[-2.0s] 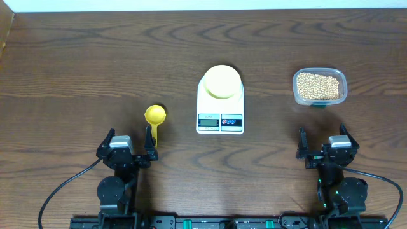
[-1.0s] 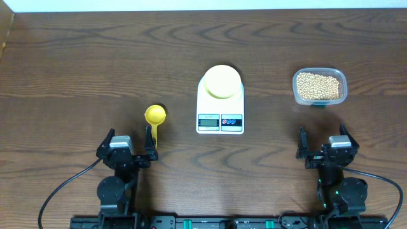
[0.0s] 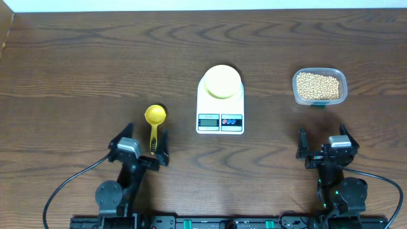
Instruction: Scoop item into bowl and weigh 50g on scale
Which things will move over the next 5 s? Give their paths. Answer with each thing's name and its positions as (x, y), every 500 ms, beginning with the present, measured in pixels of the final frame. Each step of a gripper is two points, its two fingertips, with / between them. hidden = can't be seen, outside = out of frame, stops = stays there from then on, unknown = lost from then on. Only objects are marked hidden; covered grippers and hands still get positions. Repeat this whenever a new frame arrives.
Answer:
robot's left gripper: (136, 123)/(168, 132) (140, 120)/(175, 141) (128, 109)/(162, 116) (139, 110)/(169, 113) (121, 125)/(150, 113) (133, 123)/(157, 117) (142, 131)/(163, 128) (143, 130)/(163, 127) (148, 131)/(162, 129) (153, 131)/(163, 130) (157, 132)/(162, 131)

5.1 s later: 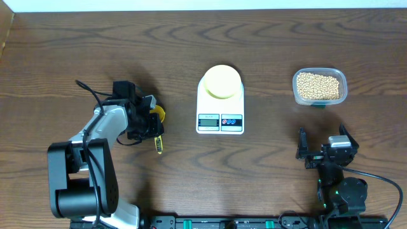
yellow measuring scoop: (155, 123) (158, 123) (158, 123) (159, 122) (156, 109) (165, 90) (175, 71) (185, 57) (195, 54) (202, 53) (205, 49)
robot's left gripper: (157, 132)/(162, 131) (160, 132)/(164, 131) (161, 132)/(165, 132) (165, 129)/(166, 129) (162, 115)/(163, 114) (157, 89)/(158, 89) (175, 74)/(176, 73) (195, 62)/(196, 62) (206, 64)/(207, 64) (208, 61)/(209, 61) (213, 57)/(214, 57)

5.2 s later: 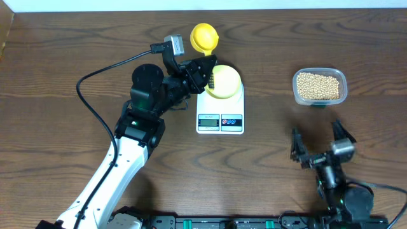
yellow measuring scoop: (206, 48) (212, 49) (218, 50) (219, 49) (218, 48) (223, 49) (228, 49) (230, 50) (229, 50) (228, 49) (226, 48)
robot's left gripper: (215, 57)/(215, 57) (221, 55)/(222, 55) (229, 58)/(230, 58) (228, 57)/(228, 57) (227, 55)/(228, 55) (233, 54)/(234, 54) (235, 56)/(236, 55) (239, 58)/(240, 58) (238, 58)/(239, 57) (236, 56)/(237, 56) (235, 55)/(235, 54)
robot's right gripper: (294, 128)/(330, 119) (299, 127)/(340, 110) (274, 94)/(302, 73) (263, 74)/(266, 79) (238, 81)/(237, 90) (234, 80)/(233, 86) (236, 77)/(235, 81) stops

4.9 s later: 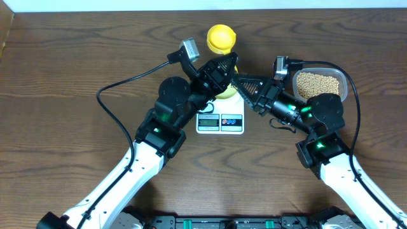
yellow measuring scoop: (226, 48) (228, 46) (228, 44) (224, 47) (218, 55) (216, 57) stops
robot's left gripper: (235, 55)/(235, 54) (235, 54)/(235, 54) (229, 57)/(241, 52) (204, 52)/(218, 45) (206, 51)/(212, 48) (207, 50)/(208, 50) (207, 51)/(208, 50) (208, 54)/(209, 53) stops
robot's right gripper: (234, 78)/(233, 80) (233, 79)/(233, 79) (236, 75)/(236, 75) (233, 82)/(233, 82) (231, 88)/(231, 88) (230, 90)/(230, 90) (228, 87)/(232, 84) (229, 85)/(233, 80) (230, 82)/(235, 77) (229, 81)/(232, 79) (231, 80)/(231, 79)

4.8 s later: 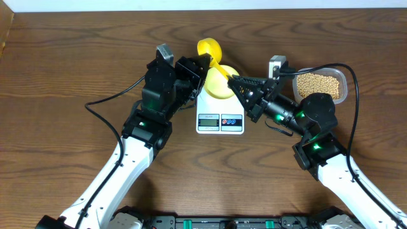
yellow measuring scoop: (214, 57) (214, 57) (232, 56) (250, 55) (274, 62) (281, 73) (295, 63) (309, 54) (317, 52) (316, 52) (315, 55)
robot's left gripper: (208, 56)/(208, 56) (208, 57)/(209, 55) (205, 66)/(212, 45) (207, 65)/(224, 54) (185, 84)/(209, 81) (164, 100)/(186, 92) (171, 113)/(175, 112) (165, 104)/(166, 104) (201, 115)/(201, 116) (222, 132)/(223, 133) (228, 122)/(229, 122)
robot's right gripper: (230, 81)/(232, 79) (232, 79)/(232, 79) (236, 73)/(236, 73) (254, 65)/(254, 65) (285, 71)/(285, 71) (286, 80)/(286, 80) (293, 71)/(293, 71) (314, 63)/(314, 63) (319, 63)/(319, 63) (318, 62)/(318, 62) (317, 67)/(317, 67)

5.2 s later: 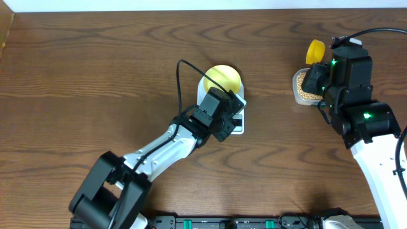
yellow measuring scoop: (315, 57) (315, 57) (315, 57) (315, 57) (315, 59) (314, 61) (314, 62) (314, 62) (315, 63) (319, 65) (321, 66)
robot's left gripper: (229, 118)/(230, 119) (227, 121)/(228, 121) (226, 120)/(227, 121) (224, 120)/(224, 120) (223, 120)/(224, 121) (223, 121)/(224, 122) (223, 122)/(224, 122) (216, 122)/(222, 127) (184, 102)/(200, 109) (157, 108)/(187, 114) (157, 108)/(187, 114)
robot's right gripper: (317, 67)/(317, 67) (317, 67)/(317, 67) (317, 67)/(317, 67) (317, 67)/(317, 67) (317, 69)/(317, 69) (317, 70)/(317, 70) (317, 71)/(317, 71) (317, 71)/(317, 71) (317, 72)/(317, 72) (322, 75)/(322, 75) (322, 74)/(322, 74)

